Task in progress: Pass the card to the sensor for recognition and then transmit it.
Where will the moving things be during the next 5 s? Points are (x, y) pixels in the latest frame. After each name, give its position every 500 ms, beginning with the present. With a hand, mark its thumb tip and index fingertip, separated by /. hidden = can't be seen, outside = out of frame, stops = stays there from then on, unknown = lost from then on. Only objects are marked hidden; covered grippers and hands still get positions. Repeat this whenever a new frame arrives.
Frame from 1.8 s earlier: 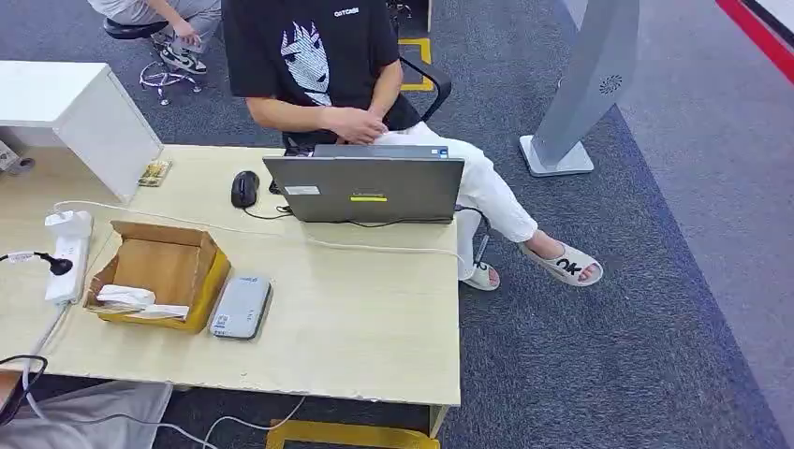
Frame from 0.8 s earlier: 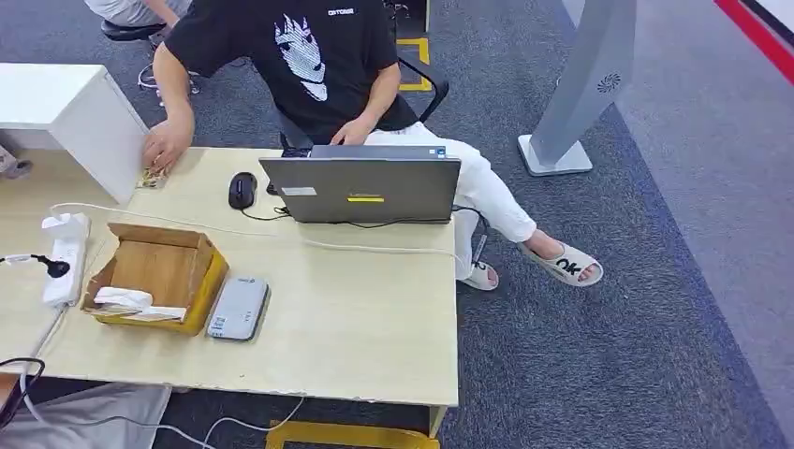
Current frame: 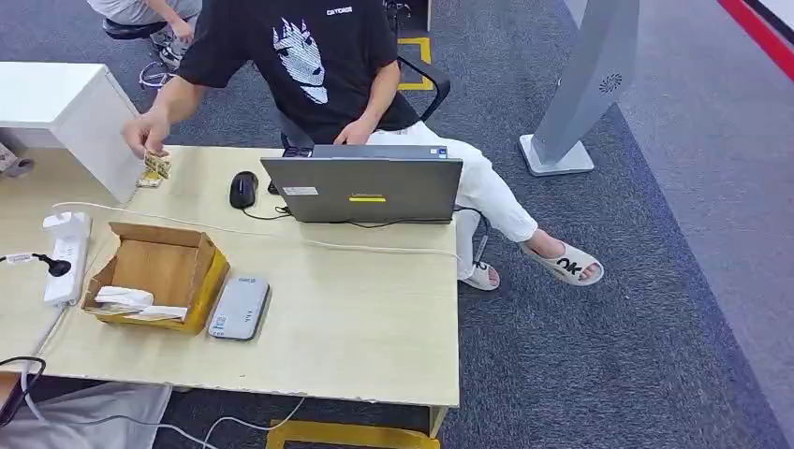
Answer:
yellow printed card: (156, 165) (182, 155) (207, 145) (207, 174) (200, 213) (192, 224) (186, 233) (169, 266) (144, 307) (135, 324) (137, 325)
yellow printed card: (118, 309) (118, 309) (118, 309) hidden hidden hidden hidden hidden (149, 298) stops
robot hand: outside outside (38, 320)/(0, 279) (96, 295)/(46, 239) (168, 264)/(103, 190) (190, 242)/(161, 201) (185, 239)/(188, 229) (174, 267)/(178, 258) (155, 309)/(159, 299) (147, 327)/(150, 316) (146, 329)/(148, 318)
human hand on the left: (158, 154)/(141, 156) (178, 147)/(171, 154) (199, 140)/(201, 152) (200, 164)/(198, 176) (196, 196)/(186, 207) (189, 208)/(174, 214) (213, 196)/(201, 206) (218, 194)/(204, 207) (195, 206)/(174, 214) (202, 221)/(180, 231) (228, 238)/(208, 254)

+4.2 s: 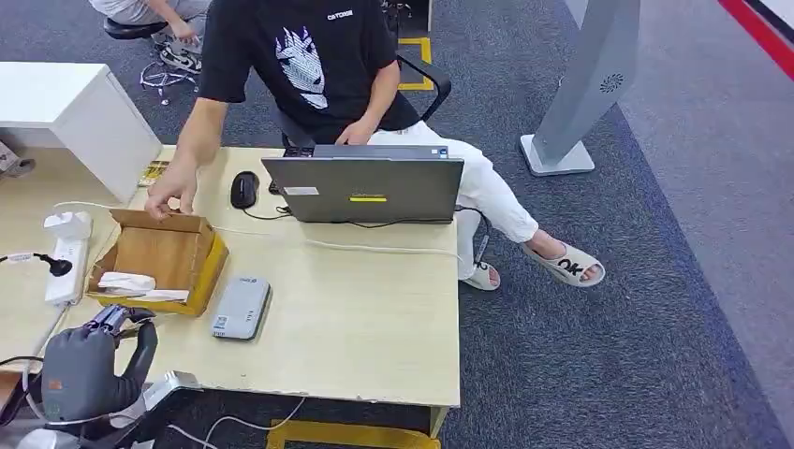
yellow printed card: (134, 324) (136, 325) (138, 325) (140, 326) hidden hidden hidden hidden hidden hidden (203, 304)
grey card sensor: (241, 308) (240, 309) (240, 310) (239, 311) (237, 317) (234, 322) stops
robot hand: (148, 326)/(151, 315) (146, 328)/(149, 317) (145, 330)/(147, 318) (144, 331)/(145, 320) (152, 328)/(152, 316) (159, 324)/(159, 313) (183, 316)/(183, 306) (198, 315)/(200, 306) (205, 314)/(207, 306) (210, 315)/(213, 307) (211, 303)/(215, 294)
human hand on the left: (186, 211)/(163, 217) (212, 228)/(191, 240) (238, 245)/(220, 263) (264, 262)/(248, 287) (251, 233)/(237, 251) (238, 204)/(226, 215) (232, 194)/(222, 202) stops

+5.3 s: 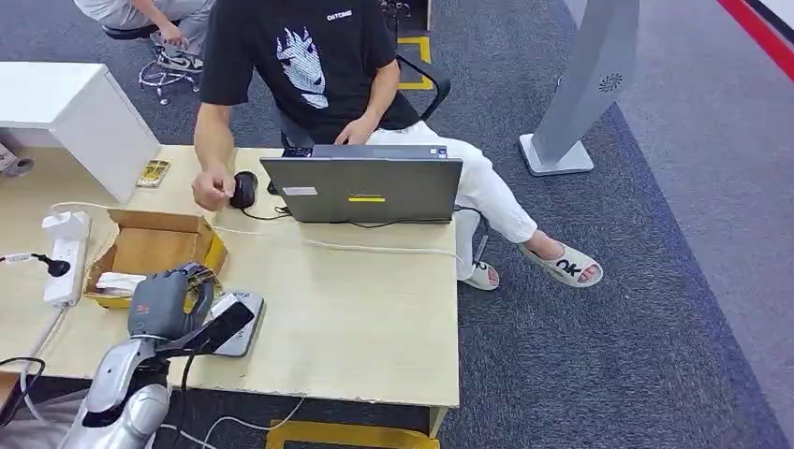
yellow printed card: (201, 288) (201, 245) (200, 202) (200, 167) (200, 170) (198, 187) (202, 198) (207, 203) (207, 210) (208, 221) (208, 221)
robot hand: (208, 284)/(212, 274) (177, 257)/(160, 222) (145, 230)/(108, 170) (117, 216)/(66, 136) (108, 251)/(62, 171) (101, 278)/(55, 198) (104, 348)/(78, 265) (75, 358)/(56, 274) (62, 352)/(43, 272) (96, 336)/(80, 263) (128, 335)/(124, 263)
human hand on the left: (231, 193)/(223, 201) (220, 186)/(216, 197) (209, 178)/(208, 193) (202, 174)/(204, 191) (206, 191)/(210, 200) (195, 204)/(201, 214) (187, 207)/(192, 215) (191, 208)/(190, 215) (181, 202)/(178, 211) (166, 196)/(171, 207) (168, 204)/(162, 215)

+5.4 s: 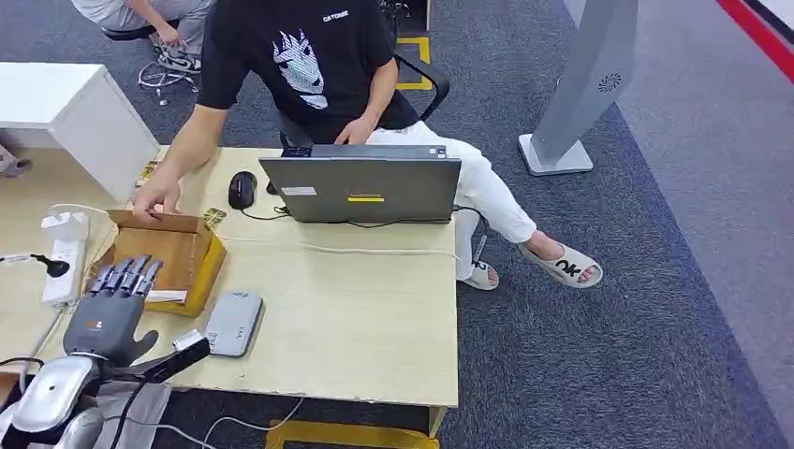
yellow printed card: (149, 298) hidden hidden hidden (149, 298) (150, 298) (154, 301) (155, 304) (156, 304) (145, 280) (119, 248)
robot hand: (154, 335)/(159, 263) (170, 333)/(180, 263) (179, 335)/(192, 266) (164, 342)/(180, 276) (143, 344)/(163, 278) (142, 339)/(162, 270) (143, 331)/(160, 277) (140, 318)/(154, 289) (137, 309)/(147, 294) (126, 281)/(133, 269) (100, 248)/(107, 234)
human hand on the left: (170, 211)/(155, 222) (170, 211)/(155, 223) (170, 211)/(156, 223) (170, 211)/(156, 222) (170, 211)/(156, 223) (170, 211)/(155, 223) (169, 214)/(153, 225) (167, 216)/(151, 227) (167, 217)/(150, 228) (168, 216)/(152, 226) (140, 214)/(111, 222)

